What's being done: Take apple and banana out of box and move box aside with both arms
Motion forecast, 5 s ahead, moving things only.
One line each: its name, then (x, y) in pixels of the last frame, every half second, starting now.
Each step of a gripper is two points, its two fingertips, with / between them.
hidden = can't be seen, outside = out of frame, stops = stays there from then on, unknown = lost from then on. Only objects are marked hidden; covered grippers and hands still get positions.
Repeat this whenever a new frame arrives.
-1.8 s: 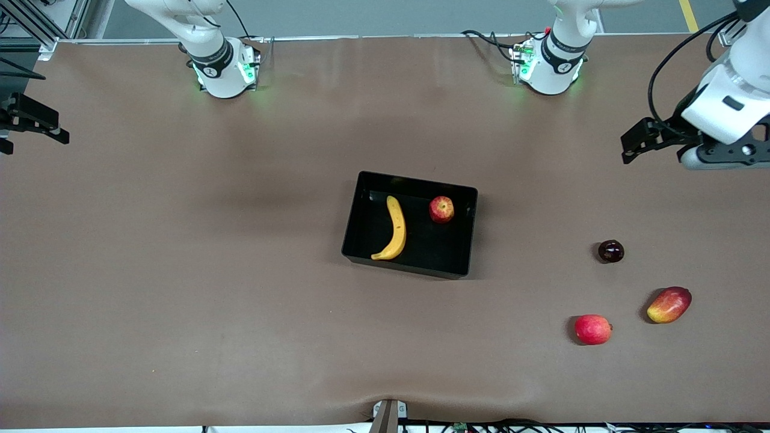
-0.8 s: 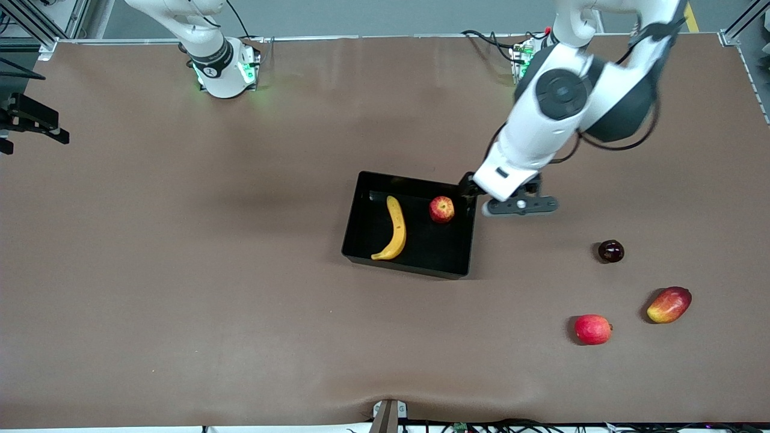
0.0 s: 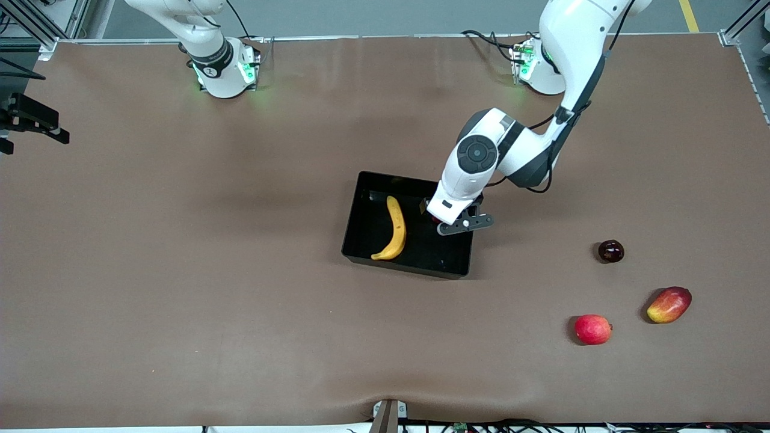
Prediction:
red-yellow apple: hidden hidden hidden (474, 249) (522, 263) (594, 286) (594, 289) stops
robot's left gripper: (430, 213)/(462, 207) (429, 212)/(460, 206) (429, 214)/(451, 209) (433, 235)/(456, 229) (525, 271)/(550, 267) (591, 288)/(616, 288) (586, 294)/(608, 294) (587, 298)/(622, 298) (539, 281)/(576, 281) (445, 246)/(482, 249) (388, 230)/(421, 236)

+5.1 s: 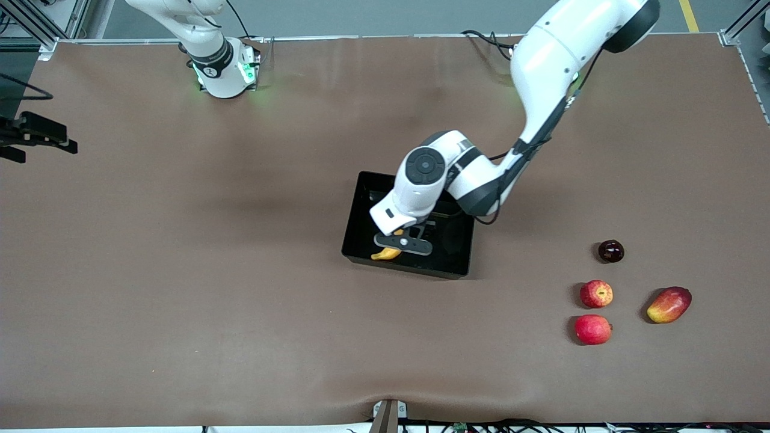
yellow banana: (393, 230) (392, 230) (386, 229) (387, 235) (431, 257) (527, 277) (624, 288) (650, 292) (640, 287) stops
black box: (410, 224) (410, 224) (410, 224) (409, 227) (411, 231) (411, 232) (411, 232) (406, 231) (378, 230) (292, 223) (212, 211)
robot's left gripper: (384, 228)/(417, 235) (375, 229)/(405, 236) (379, 232)/(396, 237) (386, 242)/(398, 245) (424, 259)/(438, 262) (529, 284)/(545, 288) (628, 294)/(644, 298) (647, 299)/(662, 301) (636, 293)/(648, 294) (630, 292)/(648, 294) (639, 293)/(677, 299)
robot's right gripper: (26, 157)/(74, 149) (35, 168)/(78, 162) (78, 205)/(118, 199) (144, 209)/(184, 211) (219, 209)/(258, 213) (292, 226)/(328, 228) (330, 242)/(358, 242) (345, 249)/(348, 249) (321, 246)/(323, 247) (233, 244)/(235, 244) (139, 229)/(141, 229)

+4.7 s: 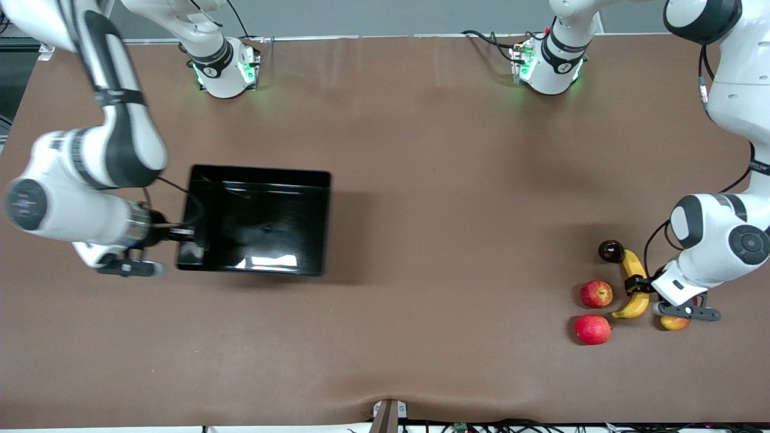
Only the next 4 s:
black box: (255, 220) (179, 204) (184, 213) (176, 215) stops
robot's left gripper: (631, 294)/(660, 297) (643, 288)/(683, 294) (658, 259)/(703, 264) (671, 217)/(724, 219) (666, 193)/(721, 196) (658, 155)/(713, 157) (651, 146)/(705, 148) (646, 147)/(698, 148) (642, 148)/(693, 145)
robot's right gripper: (189, 237)/(191, 237) (118, 228)/(120, 228) (126, 230)/(128, 230) (117, 227)/(121, 227) (90, 238)/(116, 235) (39, 249)/(80, 239) (43, 183)/(87, 182) (35, 115)/(86, 118) (49, 123)/(98, 126)

